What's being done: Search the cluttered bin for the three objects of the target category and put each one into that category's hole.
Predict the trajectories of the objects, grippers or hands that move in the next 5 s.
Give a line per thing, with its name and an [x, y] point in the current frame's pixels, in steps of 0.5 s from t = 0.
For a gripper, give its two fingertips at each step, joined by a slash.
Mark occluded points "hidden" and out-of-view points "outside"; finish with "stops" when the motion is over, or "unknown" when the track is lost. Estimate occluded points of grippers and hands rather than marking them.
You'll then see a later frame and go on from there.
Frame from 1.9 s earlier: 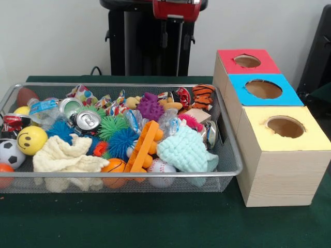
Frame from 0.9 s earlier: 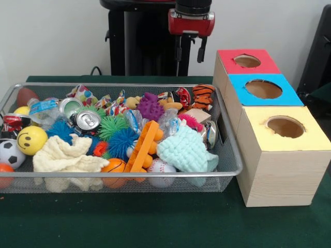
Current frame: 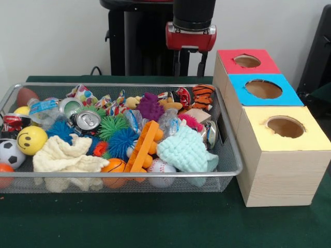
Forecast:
crushed clear plastic bottle: [169, 124] [169, 124] [169, 124] [169, 124] [169, 124] [169, 124] [173, 121] stops
long orange building block: [143, 150] [143, 150] [143, 150] [143, 150] [143, 150] [144, 150] [148, 146] [153, 139] [155, 136] [155, 127] [155, 124]
gripper: [195, 78]/[177, 77] [198, 91]/[180, 91] [201, 104]/[181, 104] [182, 119]/[162, 118] [152, 131]/[131, 130] [158, 135]/[138, 134] [179, 126]/[160, 126] [183, 119]/[164, 119] [183, 118]/[164, 118] [180, 108]/[161, 108] [177, 90]/[158, 90]

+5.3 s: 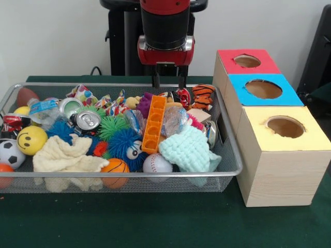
gripper: [177, 90]/[157, 89] [177, 95]/[158, 95] [190, 98]/[170, 99] [201, 99]/[182, 100] [200, 113]/[181, 113] [199, 116]/[181, 117] [192, 113]/[173, 113] [174, 101]/[155, 100] [173, 103]/[153, 103] [178, 106]/[159, 106] [182, 106]/[163, 106]

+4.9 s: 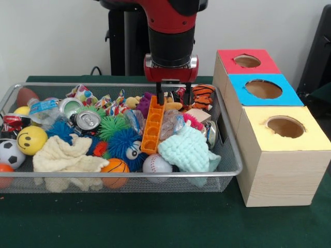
crushed clear plastic bottle: [172, 125] [172, 125] [173, 126] [176, 127] [179, 129] [185, 131] [187, 132] [178, 129] [174, 127] stops
long orange building block: [154, 125] [154, 127] [155, 130] [157, 131] [161, 131] [169, 132] [171, 132] [162, 130] [157, 129] stops
mint green cloth: [189, 153] [189, 153] [189, 154] [192, 154] [194, 154] [198, 156] [200, 157] [194, 155] stops
white baseball: [157, 168] [156, 169] [155, 171] [156, 172] [157, 172] [161, 172] [162, 173] [158, 172] [155, 172] stops
gripper: [181, 106]/[162, 106] [182, 110]/[163, 110] [182, 121]/[163, 121] [183, 122]/[165, 122] [192, 119]/[173, 119] [187, 119]/[185, 119] [186, 119]/[186, 119] [186, 116]/[186, 116] [172, 97]/[172, 97] [151, 93]/[151, 93] [156, 96]/[156, 96]

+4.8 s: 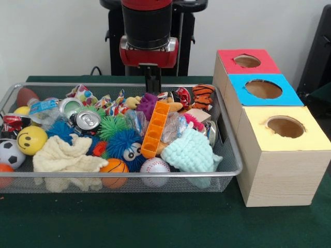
gripper: [151, 94]/[151, 94] [166, 96]/[166, 96] [177, 97]/[177, 97] [185, 100]/[185, 100] [182, 118]/[182, 118] [188, 131]/[172, 131] [190, 134]/[168, 135] [191, 131]/[169, 131] [197, 119]/[176, 119] [198, 118]/[177, 119] [197, 126]/[177, 126]

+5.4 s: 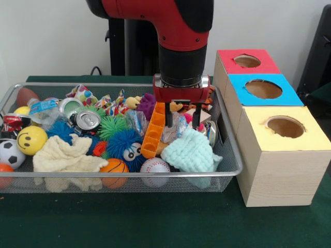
crushed clear plastic bottle: [174, 127] [171, 127] [171, 127] [173, 128] [175, 128] [177, 128] [178, 128] [181, 117] [188, 90] [196, 71] [206, 64]
gripper: [191, 128]/[171, 128] [180, 129]/[160, 128] [180, 129]/[161, 128] [187, 132]/[167, 132] [188, 138]/[169, 138] [182, 141]/[176, 141] [180, 141]/[178, 141] [181, 134]/[180, 134] [193, 101]/[191, 101] [198, 80]/[197, 80] [210, 73]/[209, 73]

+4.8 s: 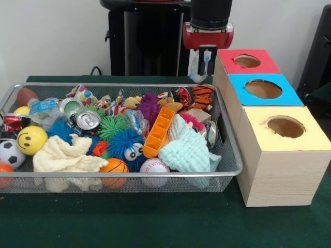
crushed clear plastic bottle: [200, 67] [214, 60] [219, 55] [225, 43] [225, 26] [226, 20] [232, 21] [237, 31] [246, 43] [260, 54] [272, 64]
gripper: [202, 78]/[200, 78] [216, 70]/[215, 70] [222, 66]/[221, 66] [229, 55]/[228, 55] [228, 37]/[227, 37] [228, 29]/[227, 29] [234, 28]/[233, 28] [240, 38]/[238, 37] [248, 49]/[247, 49] [264, 61]/[263, 61] [277, 71]/[276, 71]

